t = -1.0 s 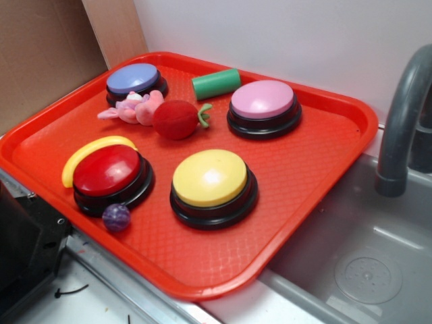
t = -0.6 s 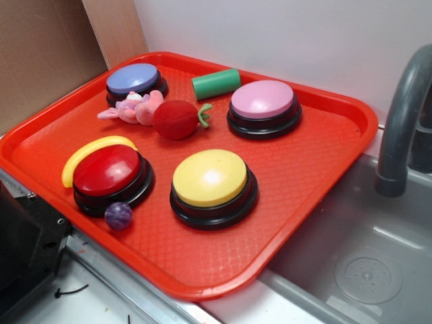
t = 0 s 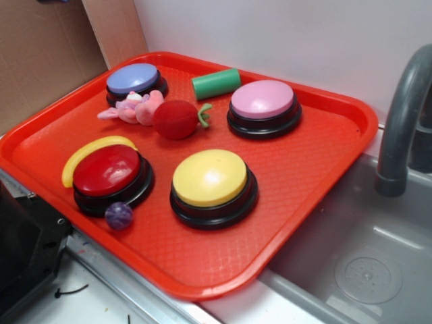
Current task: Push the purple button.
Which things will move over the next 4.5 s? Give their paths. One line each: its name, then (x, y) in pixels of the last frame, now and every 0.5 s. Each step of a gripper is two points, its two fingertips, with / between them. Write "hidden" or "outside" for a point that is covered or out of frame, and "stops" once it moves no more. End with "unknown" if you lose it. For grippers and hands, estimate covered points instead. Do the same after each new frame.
robot's right gripper: (74, 21)/(122, 15) (96, 47)/(142, 39) (100, 78)/(142, 76) (113, 92)/(153, 91) (121, 90)/(161, 90) (112, 93)/(152, 95) (94, 75)/(136, 75) (77, 65)/(120, 66) (59, 65)/(104, 66) (41, 61)/(88, 60)

